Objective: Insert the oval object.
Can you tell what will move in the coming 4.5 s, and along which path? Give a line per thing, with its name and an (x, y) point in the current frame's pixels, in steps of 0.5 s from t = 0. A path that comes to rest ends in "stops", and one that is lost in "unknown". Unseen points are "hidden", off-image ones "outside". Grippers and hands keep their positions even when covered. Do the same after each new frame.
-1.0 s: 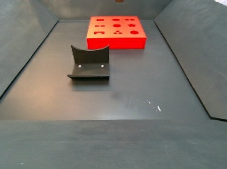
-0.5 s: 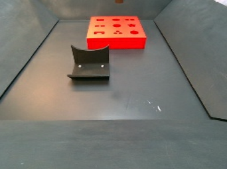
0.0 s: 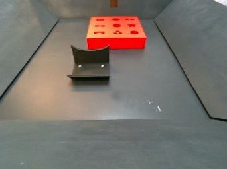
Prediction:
brown oval peg: (114, 4) (114, 6) (115, 8) (115, 10) (116, 10) (115, 10) stops

